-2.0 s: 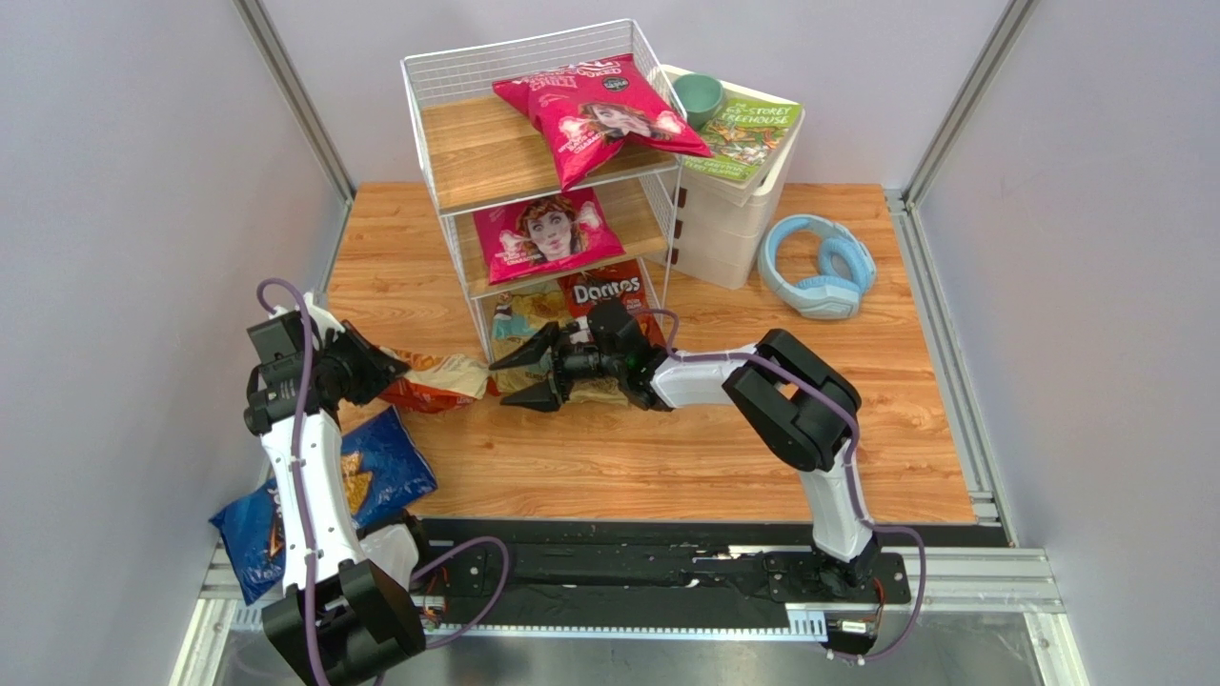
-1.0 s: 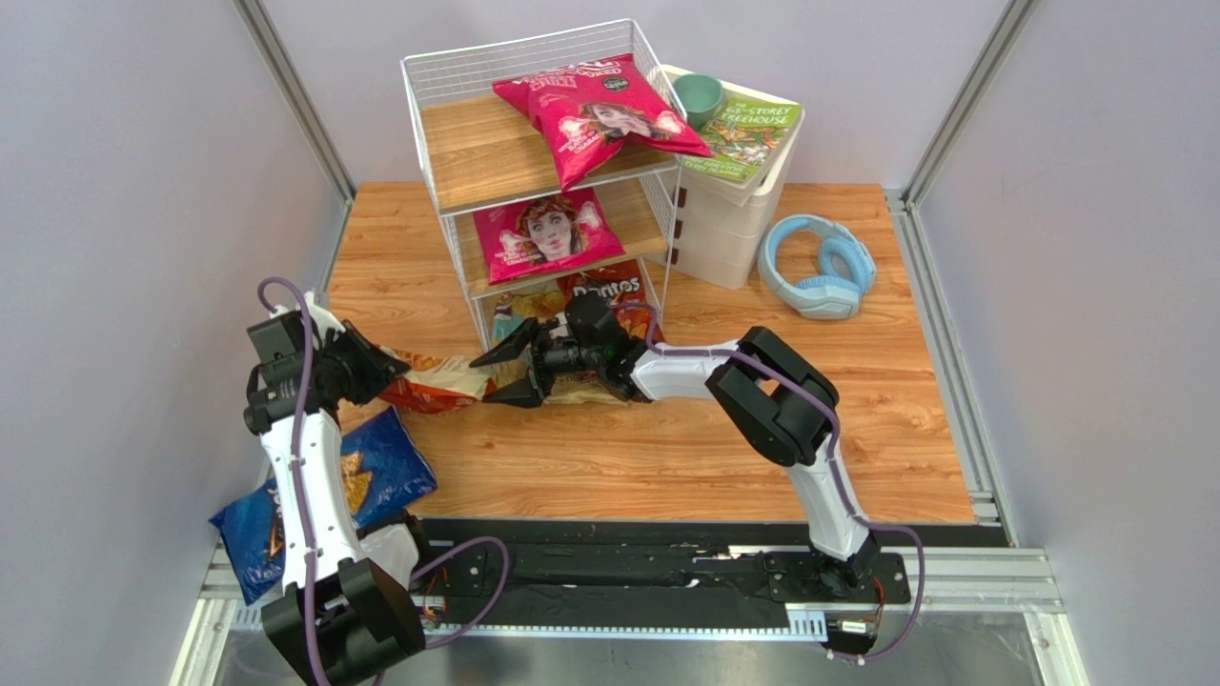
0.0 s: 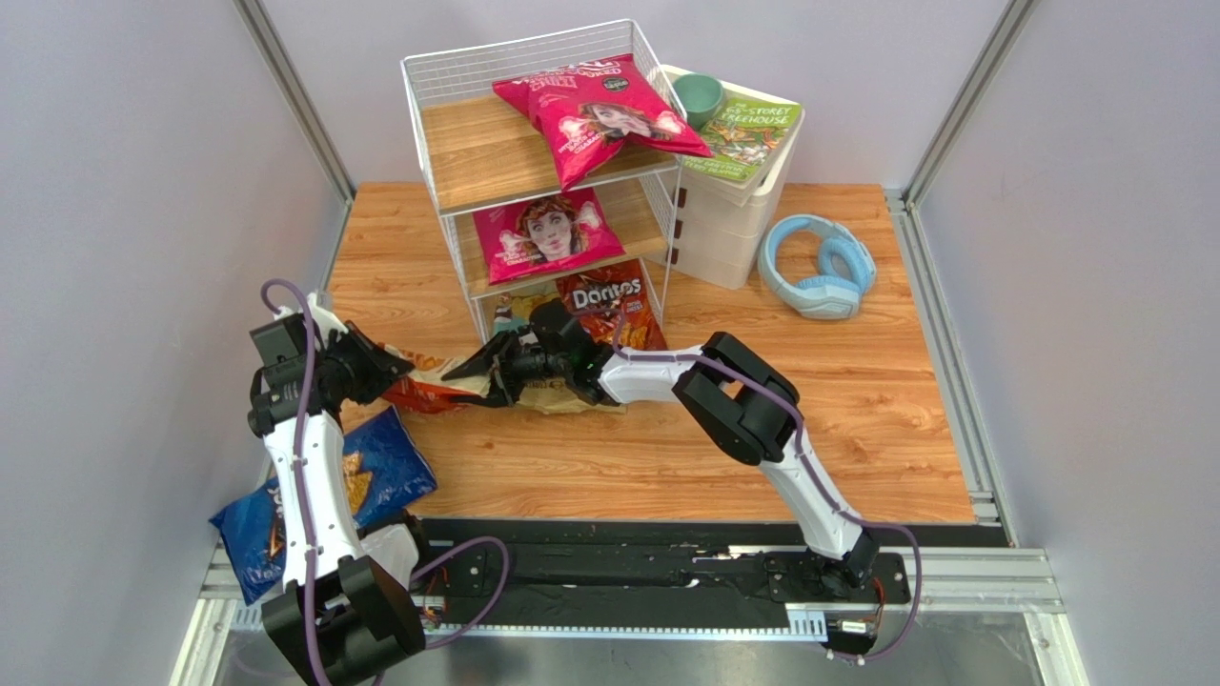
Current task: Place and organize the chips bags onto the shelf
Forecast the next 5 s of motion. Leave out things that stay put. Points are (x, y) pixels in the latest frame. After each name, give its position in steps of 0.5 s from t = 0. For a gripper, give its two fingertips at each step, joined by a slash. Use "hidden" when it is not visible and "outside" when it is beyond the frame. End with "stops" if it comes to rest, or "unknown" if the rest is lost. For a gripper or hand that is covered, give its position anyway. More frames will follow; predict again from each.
orange and cream cassava chips bag: (427, 381) (422, 380) (400, 386) (401, 402) (400, 414) (425, 433) (452, 439) (408, 408) (403, 395) (405, 408) (433, 427)
left gripper: (414, 364)/(410, 372) (406, 354)/(391, 375) (343, 317)/(328, 344) (372, 318)/(362, 347) (343, 275)/(336, 308) (321, 260)/(315, 294) (332, 277)/(322, 311) (348, 293)/(336, 326) (358, 297)/(346, 330) (362, 287)/(349, 319) (354, 260)/(340, 292)
right gripper: (442, 375)/(463, 400) (434, 375)/(444, 381) (429, 377)/(439, 383) (432, 372)/(442, 380) (433, 378)/(444, 383) (460, 395)/(469, 398) (478, 398)/(487, 401) (441, 372)/(451, 376) (440, 357)/(449, 363) (445, 371)/(455, 376) (471, 392)/(480, 396)

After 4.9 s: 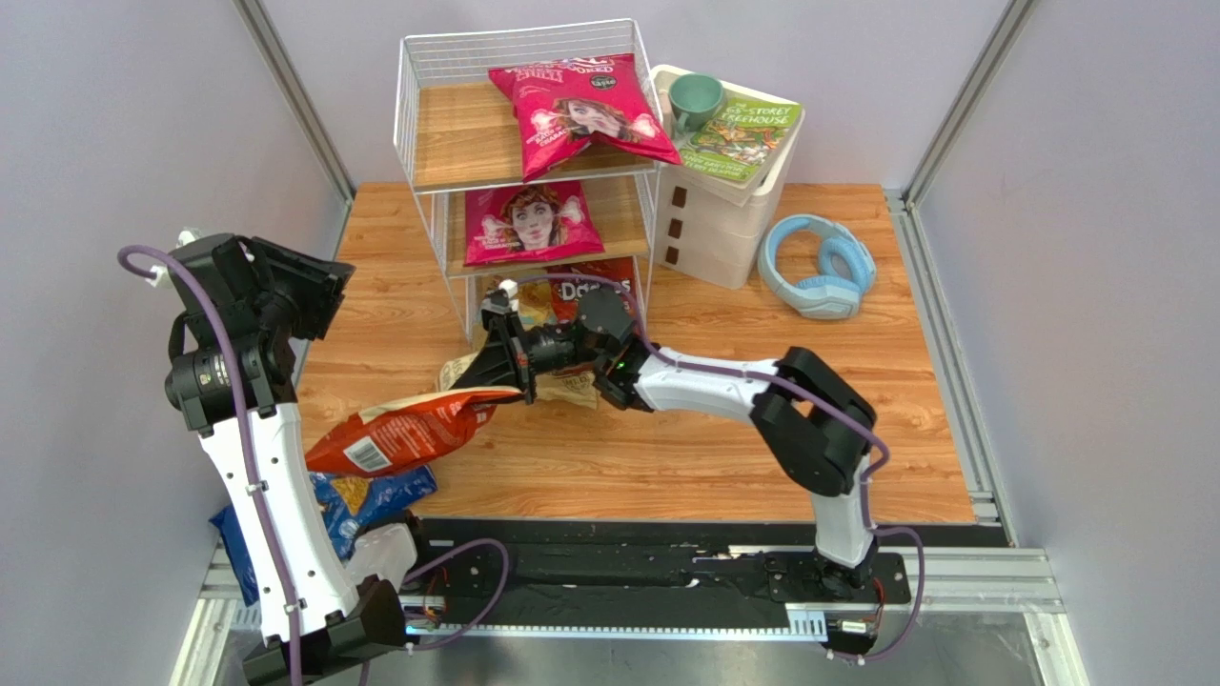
orange and cream cassava chips bag: (408, 431) (525, 412) (567, 315) (522, 129) (493, 91) (475, 95) stops
left gripper: (355, 265)/(341, 297) (351, 242)/(336, 275) (368, 259)/(352, 291) (392, 303)/(374, 334) (404, 325)/(383, 354) (406, 337)/(385, 365) (408, 345)/(385, 375) (408, 348)/(385, 377) (407, 349)/(384, 379) (406, 336)/(377, 375) (400, 356)/(368, 401)
right gripper: (452, 387)/(461, 391) (540, 409)/(548, 415) (599, 348)/(605, 356) (535, 153)/(540, 160) (484, 103)/(489, 111) (457, 111)/(462, 119) (438, 114)/(459, 161) (460, 116)/(490, 175) (517, 109)/(547, 167) (590, 43)/(616, 105) (737, 75)/(757, 124)

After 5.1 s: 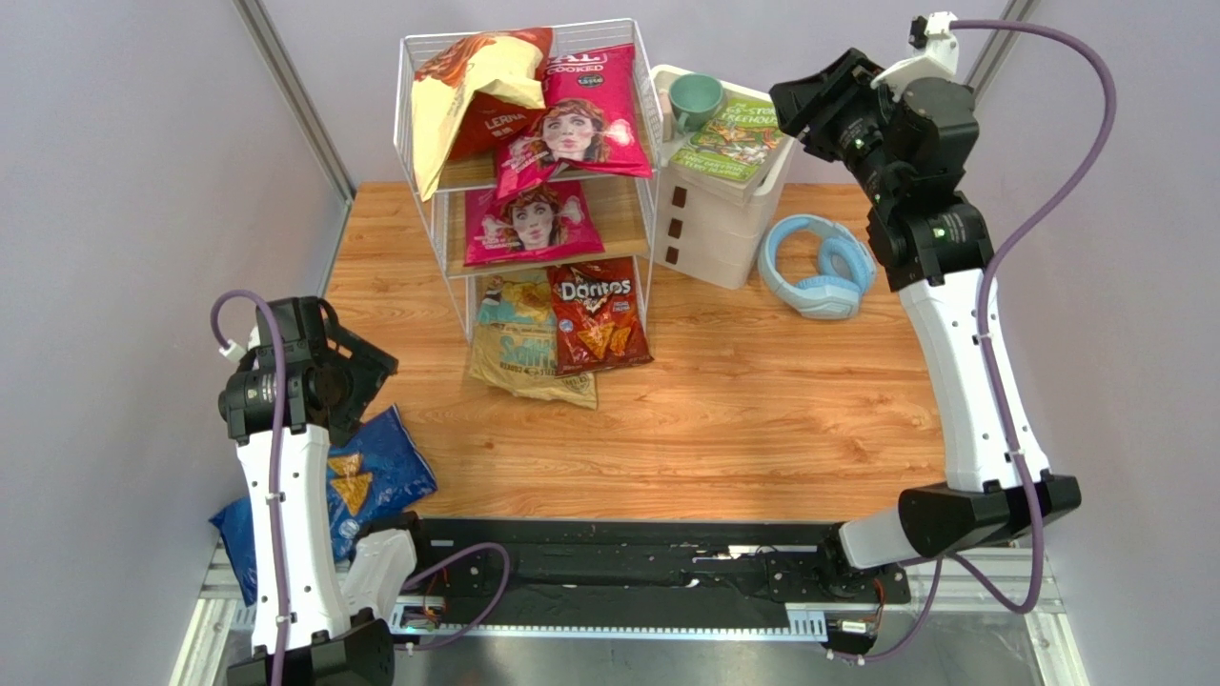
blue Doritos bag: (322, 503) (322, 503) (322, 503) (322, 503) (322, 503) (324, 505) (324, 505) (329, 506) (343, 501) (384, 482) (450, 471)
left gripper: (398, 362)/(366, 408) (414, 428)/(378, 479) (398, 392)/(360, 455) (424, 436)/(390, 485) (463, 470)/(429, 506) (454, 435)/(417, 471) (457, 447)/(419, 479) (449, 466)/(431, 476) (456, 475)/(446, 477) (492, 472)/(482, 472) (553, 483)/(544, 482)
right gripper: (770, 88)/(789, 133) (772, 151)/(793, 186) (772, 168)/(795, 198) (783, 168)/(804, 200) (778, 179)/(804, 210) (778, 179)/(804, 210) (782, 185)/(809, 214) (795, 182)/(821, 214) (796, 183)/(821, 213) (790, 186)/(814, 216) (780, 190)/(805, 221)

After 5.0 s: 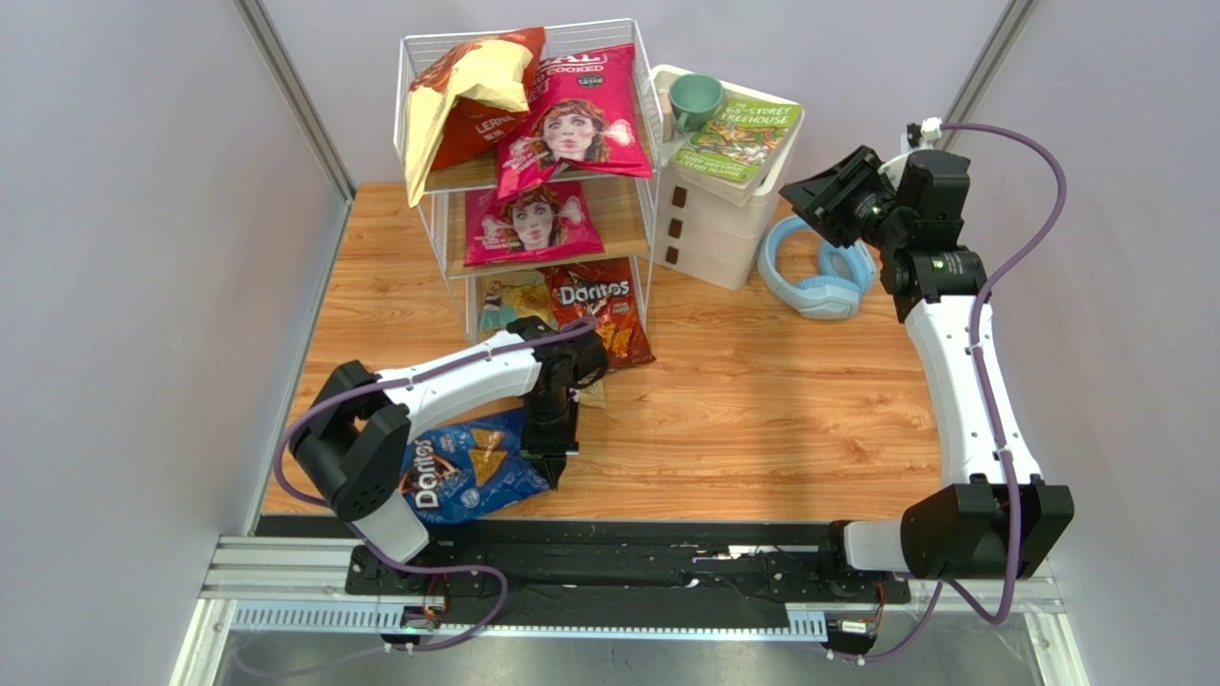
blue Doritos bag: (454, 471) (497, 456) (538, 467) (551, 478) (551, 478) (555, 478) (560, 477) (562, 457) (570, 457) (573, 426) (619, 409)
left gripper: (557, 484)/(547, 482) (598, 463)/(589, 459) (638, 456)/(628, 450) (615, 454)/(561, 441) (524, 464)/(458, 484) (506, 472)/(450, 506) (514, 486)/(470, 510) (498, 452)/(484, 459) (518, 440)/(508, 440) (547, 394)/(538, 394) (587, 373)/(578, 371)
right gripper: (780, 191)/(804, 221) (778, 194)/(804, 225) (785, 200)/(810, 230) (781, 197)/(807, 227) (767, 189)/(794, 218) (760, 191)/(788, 219) (756, 191)/(779, 217) (753, 194)/(776, 219) (748, 210)/(771, 235) (741, 241)/(765, 268) (722, 323)/(747, 346)

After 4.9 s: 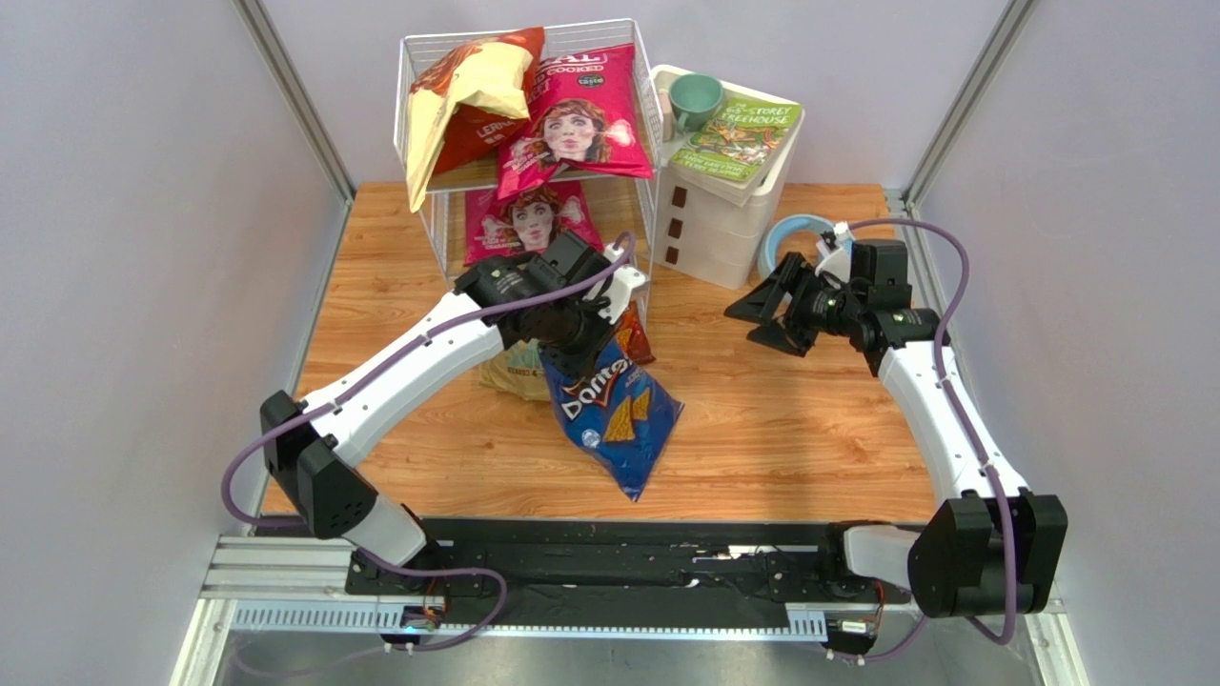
blue Doritos bag: (612, 408) (646, 416) (660, 419) (661, 419) (667, 424) (670, 429) (666, 429) (669, 421) (674, 413) (686, 408) (690, 406)
left gripper: (581, 373)/(572, 372) (610, 372)/(600, 369) (621, 372)/(612, 368) (624, 372)/(614, 368) (626, 374)/(617, 370) (626, 375)/(617, 372) (630, 374)/(604, 365) (633, 380)/(587, 362) (635, 422)/(584, 409) (643, 444)/(599, 439) (663, 445)/(624, 446)
right gripper: (724, 313)/(747, 337) (715, 362)/(746, 379) (697, 399)/(734, 406) (685, 417)/(723, 419) (690, 412)/(732, 410) (685, 405)/(730, 402) (681, 404)/(710, 404) (699, 404)/(706, 407) (703, 404)/(709, 409) (716, 412)/(722, 418) (717, 417)/(723, 422)

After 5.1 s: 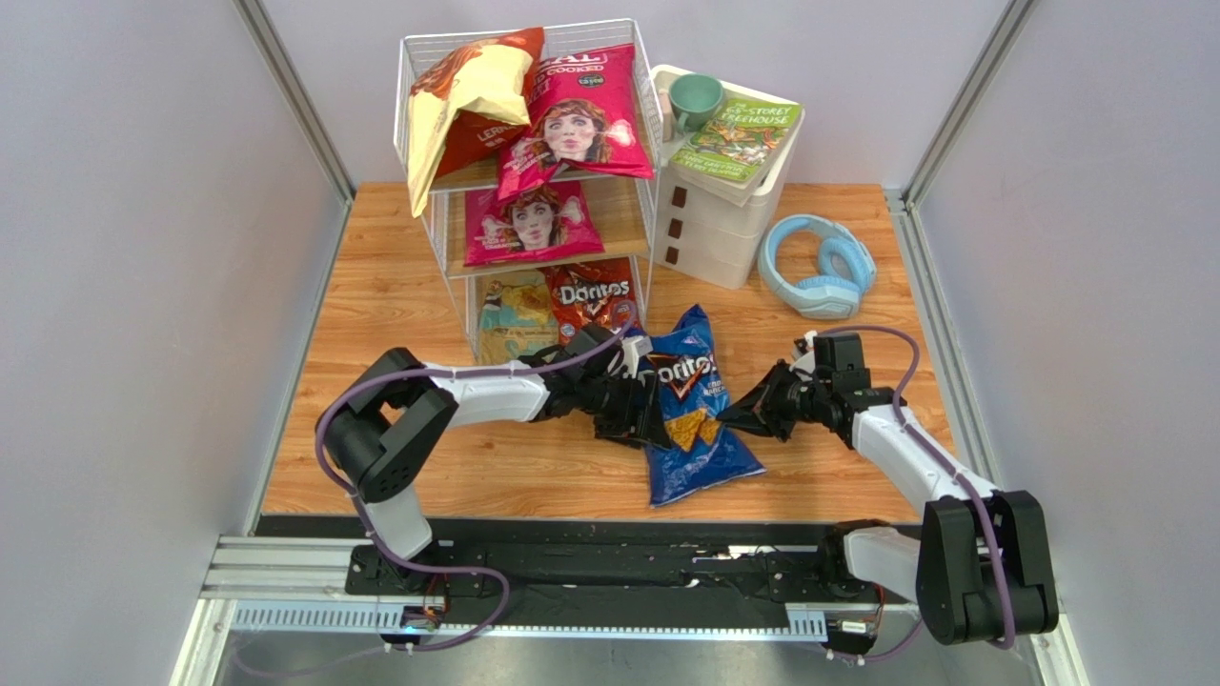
blue Doritos bag: (690, 406) (692, 408) (698, 405) (722, 372) (735, 366) (732, 366) (728, 364) (719, 372) (717, 372) (710, 372) (706, 373)
left gripper: (667, 444)/(629, 446) (672, 444)/(642, 444) (669, 435)/(660, 435) (694, 398)/(687, 400) (725, 376)/(717, 380) (717, 381)/(709, 385) (716, 380)/(708, 384) (703, 395)/(696, 396) (700, 396)/(692, 398) (690, 402)/(683, 404) (681, 406)/(673, 408)
right gripper: (717, 417)/(722, 423) (717, 424)/(722, 429) (721, 417)/(729, 428) (745, 380)/(760, 412) (760, 412)/(774, 456) (753, 417)/(760, 469) (739, 398)/(737, 461) (722, 419)/(730, 482) (721, 417)/(725, 478) (711, 417)/(715, 469) (709, 419)/(717, 454)

